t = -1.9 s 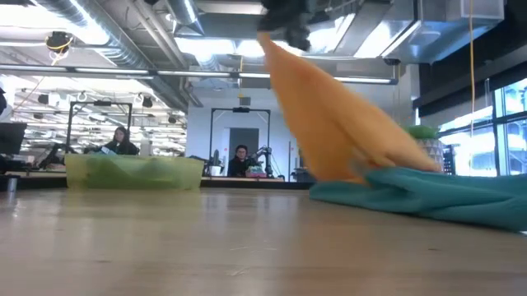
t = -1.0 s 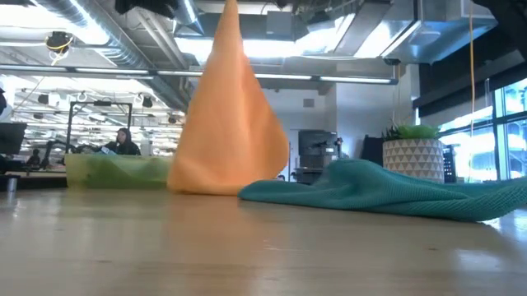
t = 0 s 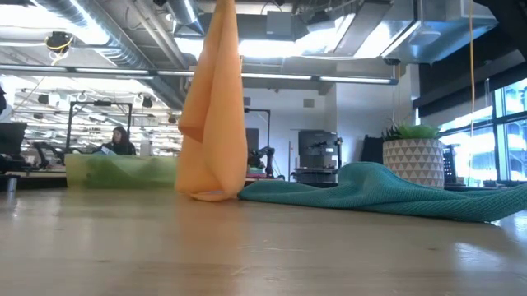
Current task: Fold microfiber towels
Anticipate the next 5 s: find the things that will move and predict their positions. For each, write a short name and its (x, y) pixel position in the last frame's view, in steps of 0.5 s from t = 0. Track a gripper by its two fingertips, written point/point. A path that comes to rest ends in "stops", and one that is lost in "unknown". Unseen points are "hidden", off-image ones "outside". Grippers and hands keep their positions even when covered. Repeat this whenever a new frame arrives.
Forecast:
orange microfiber towel: (214, 118) (216, 107) (215, 109) (216, 112) (219, 114) (214, 122) (186, 164) (161, 197) (153, 197) stops
teal microfiber towel: (384, 194) (384, 194) (384, 194) (384, 194) (384, 194) (384, 194) (384, 194) (384, 194) (401, 194) (473, 194) (490, 194)
robot's left gripper: outside (222, 1)/outside (221, 4)/outside (200, 28)/(207, 23) (204, 6)/outside (195, 50)/(202, 44) (175, 1)/outside outside outside stops
robot's right gripper: outside outside outside outside outside outside outside (258, 56)/(270, 76) (322, 181)/(328, 186) (456, 209)/(454, 203) (494, 187)/(500, 178)

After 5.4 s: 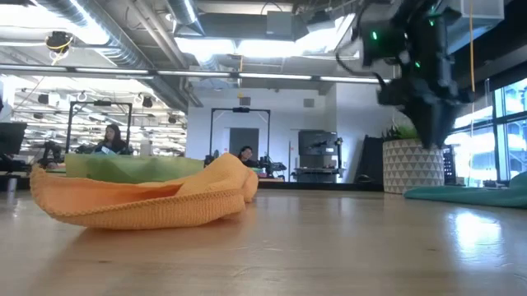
robot's left gripper: outside outside outside outside outside outside outside outside outside outside (125, 77)/(76, 68)
robot's right gripper: (429, 151)/(441, 149) (315, 81)/(325, 93) (252, 42)/(259, 60) (208, 55)/(218, 75) (284, 79)/(290, 100) (297, 43)/(307, 61) outside/(365, 1) outside outside outside outside

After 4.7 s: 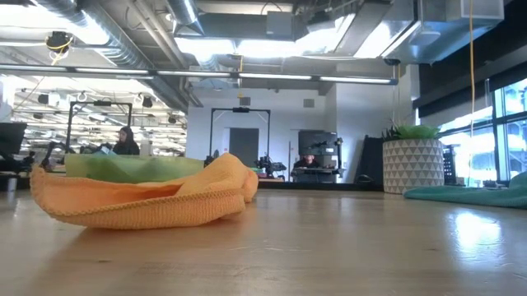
orange microfiber towel: (153, 197) (153, 197) (153, 197) (153, 197) (153, 197) (184, 133) (223, 112) (206, 106) (211, 95) (165, 79) (150, 93)
robot's left gripper: outside (148, 120)/(107, 110) (136, 165)/(91, 160) (76, 202)/(20, 197) (69, 215)/(40, 215) (146, 63)/(146, 63) outside outside outside outside outside

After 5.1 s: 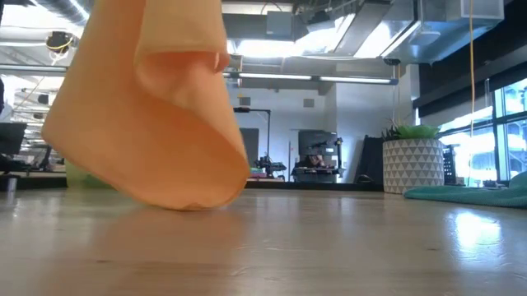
orange microfiber towel: (150, 97) (152, 92) (142, 81) (138, 72) (135, 67) (138, 67) (141, 66) (156, 66) (218, 95) (202, 127) (133, 161)
robot's left gripper: outside outside outside outside outside outside outside outside outside outside (124, 43)/(124, 43)
robot's right gripper: outside outside outside outside outside/(195, 2) outside/(196, 5) outside/(200, 24) (254, 32)/(254, 33) outside (296, 12)/(296, 13) (348, 38)/(346, 42)

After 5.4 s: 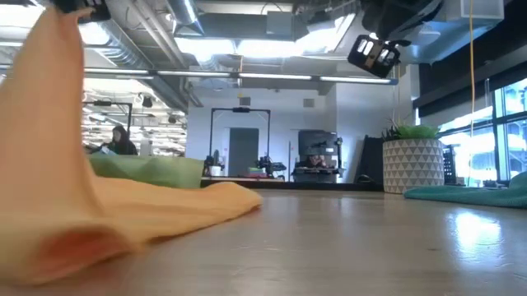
orange microfiber towel: (78, 187) (129, 156) (189, 123) (193, 107) (181, 86) (169, 66) (161, 58) (159, 59) (179, 69) (229, 115) (269, 116)
robot's left gripper: (71, 16)/(71, 16) outside outside outside outside outside outside outside outside (216, 2)/(216, 2) (212, 16)/(212, 16)
robot's right gripper: (380, 38)/(379, 40) (314, 13)/(312, 19) outside outside outside outside/(185, 3) (197, 25)/(198, 36) (204, 40)/(205, 45) (264, 45)/(264, 45) (288, 50)/(288, 50) (324, 36)/(324, 37)

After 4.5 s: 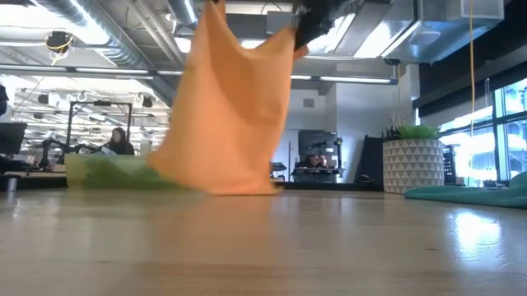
orange microfiber towel: (229, 115) (269, 116) (283, 129) (271, 148) (269, 166) (270, 176) (271, 181) (272, 186) (272, 191) stops
robot's left gripper: (216, 2)/(216, 2) (212, 16)/(212, 16) (158, 55)/(158, 55) (171, 80)/(171, 80) (192, 121)/(192, 121) (201, 134)/(201, 134) (202, 138)/(203, 138) (191, 145)/(193, 145) (165, 141)/(166, 140) (146, 168)/(153, 161) (159, 166)/(170, 156)
robot's right gripper: (288, 50)/(288, 50) (324, 36)/(324, 37) (397, 93)/(397, 93) (383, 127)/(383, 128) (352, 152)/(352, 152) (362, 171)/(362, 171) (352, 168)/(352, 168) (352, 167)/(355, 169) (350, 129)/(357, 133) (340, 61)/(347, 80) (339, 60)/(347, 78)

